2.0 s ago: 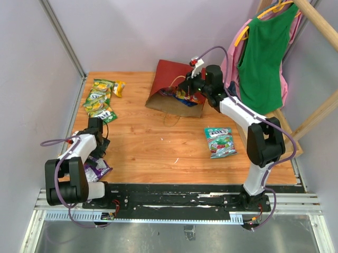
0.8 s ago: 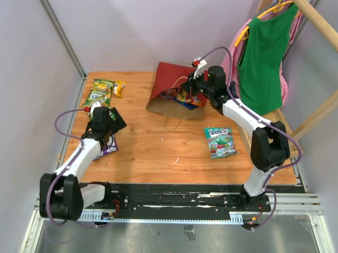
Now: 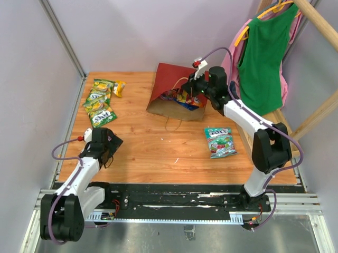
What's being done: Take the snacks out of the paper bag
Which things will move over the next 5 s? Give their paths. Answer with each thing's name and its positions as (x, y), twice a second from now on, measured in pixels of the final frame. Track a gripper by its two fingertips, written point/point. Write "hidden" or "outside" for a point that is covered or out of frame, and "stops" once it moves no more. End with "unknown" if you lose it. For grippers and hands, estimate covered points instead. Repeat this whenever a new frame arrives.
orange Fox's candy packet: (189, 98) (189, 98) (189, 98) (189, 98) (189, 97) (188, 97) (182, 99) (182, 101) stops
robot's left gripper: (109, 155)/(119, 141) (120, 135)/(133, 125) (168, 123)/(181, 118) (173, 113)/(184, 107) (167, 112)/(175, 104) (165, 106)/(170, 97) (156, 100)/(162, 91) (164, 109)/(169, 100) (167, 103)/(170, 94) (167, 97)/(168, 96) (165, 96)/(165, 96)
robot's right gripper: (181, 87)/(181, 86) (179, 81)/(179, 80) (179, 81)/(179, 81) (180, 82)/(181, 82) (180, 83)/(181, 83) (181, 87)/(182, 86) (171, 90)/(171, 90) (167, 90)/(168, 90) (169, 91)/(169, 90) stops

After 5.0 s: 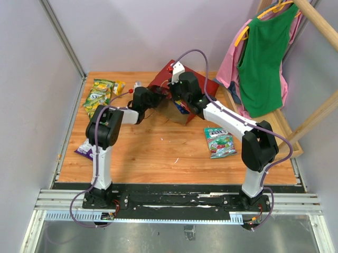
purple Fox's berries candy packet: (163, 92) (160, 118) (126, 126) (129, 127) stops
orange Fox's candy packet: (183, 102) (181, 103) (181, 103) (181, 103) (181, 103) (182, 103) (183, 103) (188, 102) (194, 101) stops
blue Doritos bag: (182, 104) (177, 98) (177, 98) (177, 98) (177, 98) (178, 100) (179, 100) (182, 99) (189, 101) stops
robot's left gripper: (165, 96)/(165, 96) (154, 114)/(154, 114) (125, 131)/(125, 131) (125, 138)/(125, 138) (116, 136)/(124, 124) (123, 132)/(134, 124) (143, 128)/(156, 123) (145, 100)/(161, 98) (169, 87)/(183, 95) (175, 85)/(187, 96) (187, 85)/(187, 85)
robot's right gripper: (170, 89)/(170, 89) (171, 83)/(172, 83) (171, 83)/(172, 83) (172, 85)/(172, 85) (171, 86)/(172, 86) (170, 90)/(170, 90) (170, 93)/(170, 93) (189, 90)/(189, 90) (187, 94)/(195, 91) (202, 85)/(217, 79) (209, 91)/(225, 94)

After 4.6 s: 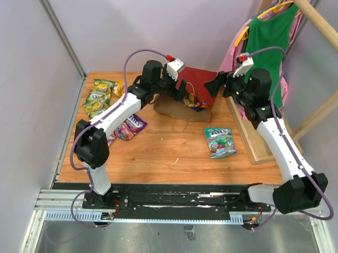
red paper bag: (185, 93) (186, 93) (186, 93) (186, 94) (186, 94) (188, 94) (189, 94) (187, 93) (171, 94) (162, 96) (162, 96)
blue Doritos bag: (190, 101) (189, 100) (188, 100) (189, 101) (191, 102) (192, 104) hidden (191, 103) (180, 101) (169, 102) (167, 101)
robot's left gripper: (178, 83)/(188, 93) (187, 86)/(187, 87) (186, 88)/(186, 88) (185, 91)/(185, 91) (184, 99)/(184, 99) (185, 106)/(186, 106) (185, 108)/(185, 108) (184, 106)/(184, 106) (183, 102)/(183, 103) (180, 101)/(181, 101) (175, 90)/(175, 90)
robot's right gripper: (205, 84)/(221, 80) (211, 94)/(225, 97) (214, 93)/(222, 98) (212, 94)/(220, 99) (208, 90)/(219, 98) (207, 93)/(216, 99) (212, 96)/(215, 98) (212, 94)/(212, 94) (196, 84)/(196, 84) (182, 80)/(184, 81) (191, 76)/(204, 77)

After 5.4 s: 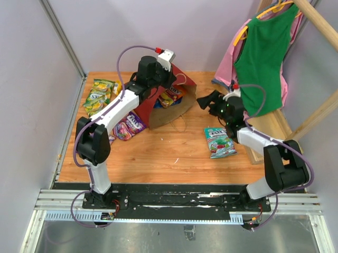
orange Fox's candy packet: (171, 95) (171, 95) (170, 96) (169, 95) (168, 95) (168, 99) (175, 110) (191, 118) (198, 113) (204, 108) (208, 101)
robot's left gripper: (176, 78)/(176, 78) (178, 75)/(178, 75) (177, 77)/(177, 77) (176, 76)/(176, 76) (174, 74)/(174, 74) (173, 74)/(173, 74) (172, 74)/(172, 74) stops
robot's right gripper: (197, 99)/(208, 104) (176, 105)/(184, 111) (167, 95)/(176, 101) (164, 96)/(172, 102) (167, 99)/(168, 99) (166, 101)/(167, 101) (173, 112)/(174, 112) (196, 123)/(197, 123) (215, 125)/(216, 125) (210, 114)/(210, 114) (207, 106)/(208, 107)

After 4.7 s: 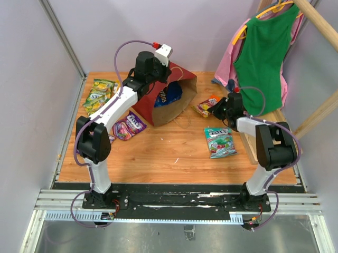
orange Fox's candy packet: (208, 106) (208, 97) (211, 95) stops
teal Fox's candy packet: (220, 142) (220, 142) (220, 142) (220, 142) (220, 142) (216, 130) (215, 119) (214, 116) stops
robot's right gripper: (208, 110)/(209, 110) (208, 100)/(209, 101) (209, 104)/(221, 114) (218, 131)/(234, 137) (217, 141)/(234, 146) (212, 131)/(227, 136) (213, 117)/(228, 124) (215, 100)/(231, 107) (187, 103)/(202, 104) (171, 102)/(183, 103) (171, 101)/(183, 103)

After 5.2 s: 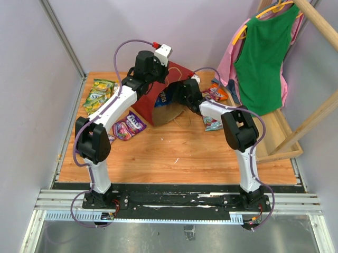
blue Doritos bag: (167, 95) (168, 94) (167, 93) (167, 93) (166, 94) (164, 95) (163, 96) (167, 98) (173, 103) (182, 109) (180, 117)
robot's right gripper: (172, 97)/(183, 100) (172, 96)/(181, 99) (174, 98)/(180, 101) (176, 95)/(182, 100) (172, 95)/(177, 100) (174, 99)/(174, 99) (171, 93)/(172, 93) (173, 88)/(173, 88) (181, 93)/(181, 93) (189, 102)/(189, 102) (182, 106)/(183, 106)

